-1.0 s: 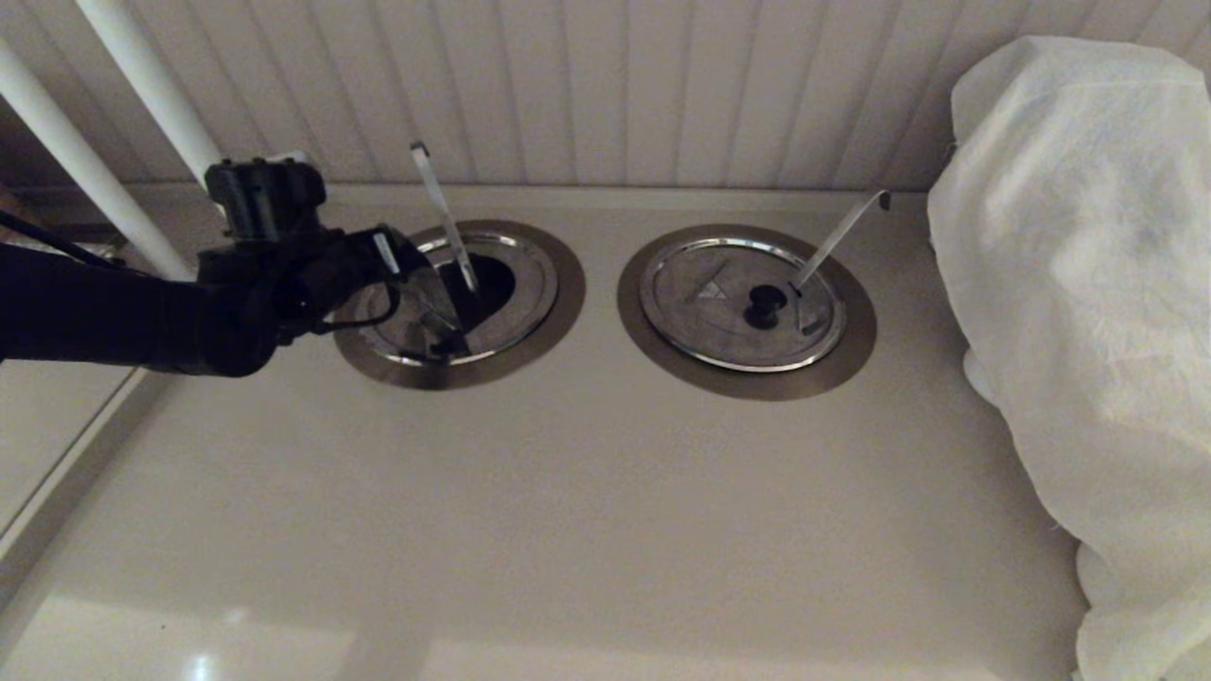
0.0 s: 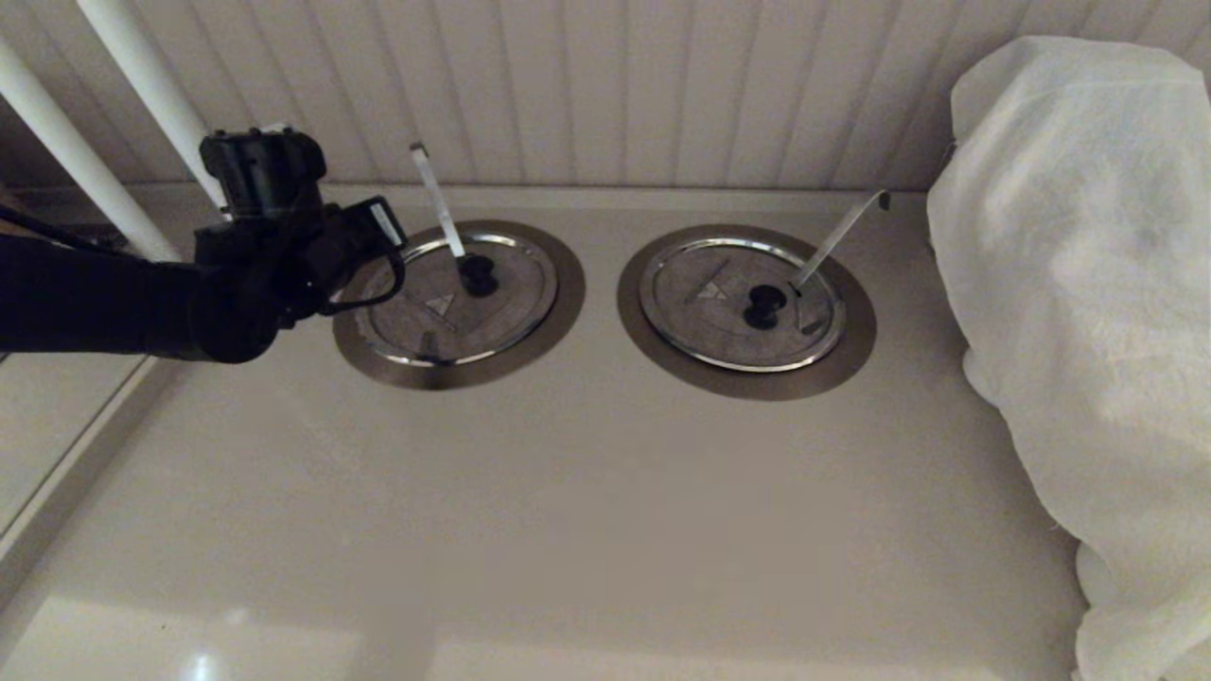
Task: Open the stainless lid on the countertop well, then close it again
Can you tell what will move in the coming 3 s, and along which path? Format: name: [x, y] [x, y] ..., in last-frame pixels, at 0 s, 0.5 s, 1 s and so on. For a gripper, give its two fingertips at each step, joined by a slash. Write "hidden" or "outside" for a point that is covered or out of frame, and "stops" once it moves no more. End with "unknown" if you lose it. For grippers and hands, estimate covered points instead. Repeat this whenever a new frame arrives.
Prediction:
white cloth: [1105, 312] [1105, 312] [1103, 269] [1100, 129] [1135, 103] [1179, 147] [1183, 178]
robot's left gripper: [360, 223]/[363, 222] [302, 234]/[305, 233] outside outside outside outside outside

